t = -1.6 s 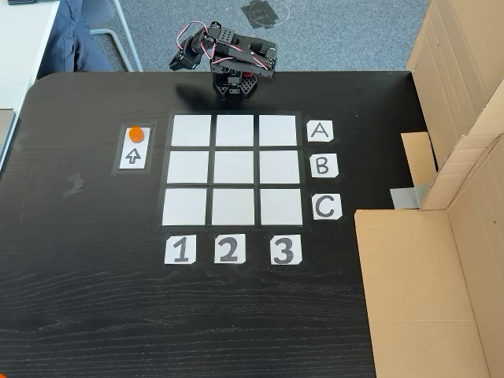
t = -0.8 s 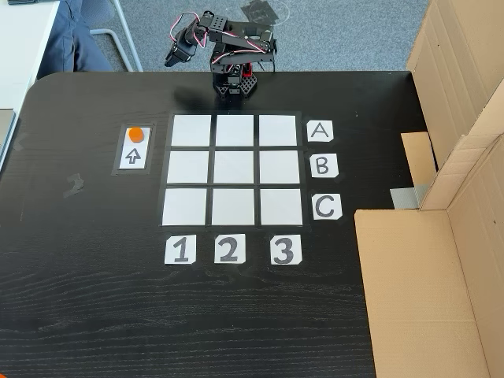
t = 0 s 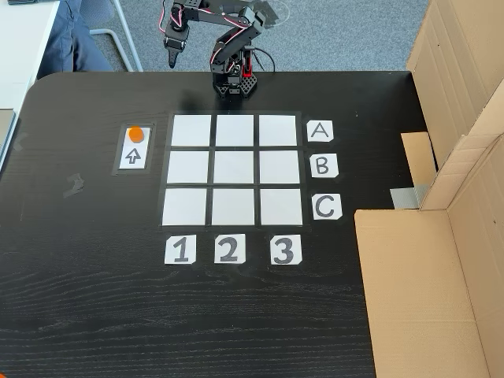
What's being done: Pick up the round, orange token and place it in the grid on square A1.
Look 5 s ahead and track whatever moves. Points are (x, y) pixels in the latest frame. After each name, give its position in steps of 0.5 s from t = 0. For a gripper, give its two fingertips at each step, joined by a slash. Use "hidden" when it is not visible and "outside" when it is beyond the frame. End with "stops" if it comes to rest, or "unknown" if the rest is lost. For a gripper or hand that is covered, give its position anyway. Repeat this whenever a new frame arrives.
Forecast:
gripper: (175, 58)/(173, 66) (165, 68)/(163, 76) (150, 82)/(148, 92) (139, 97)/(136, 109) (131, 111)/(126, 126) (136, 123)/(132, 139) (140, 128)/(138, 144) (139, 131)/(137, 147) (140, 132)/(138, 148) (139, 132)/(138, 144) (135, 132)/(133, 143)

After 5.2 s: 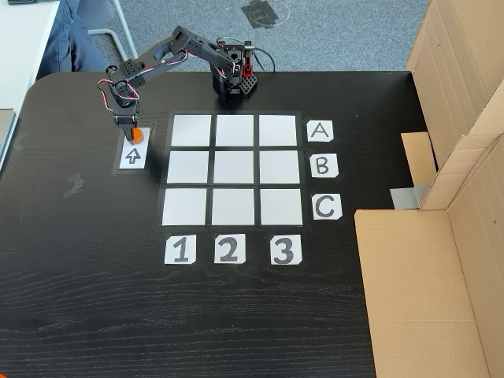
round orange token: (136, 135) (135, 135) (134, 134) (138, 113) (143, 93) (158, 83) (180, 92) (185, 102) (184, 112) (187, 119) (189, 122)
gripper: (135, 131)/(133, 143) (135, 132)/(133, 141) (133, 132)/(132, 140) (113, 107)/(110, 115) (123, 81)/(121, 87) (157, 82)/(157, 89) (180, 91)/(182, 98) (183, 100)/(186, 108) (180, 111)/(183, 119) (185, 117)/(188, 125) (186, 122)/(190, 130)

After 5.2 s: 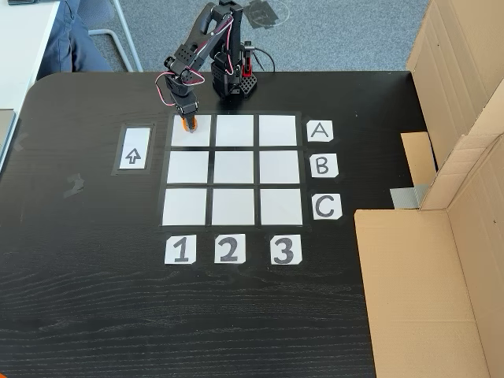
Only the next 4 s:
gripper: (186, 122)/(190, 130) (187, 124)/(192, 131) (187, 124)/(194, 136) (178, 122)/(185, 137) (139, 102)/(141, 117) (119, 43)/(112, 55) (152, 32)/(145, 42) (165, 51)/(163, 56) (168, 60)/(167, 61)

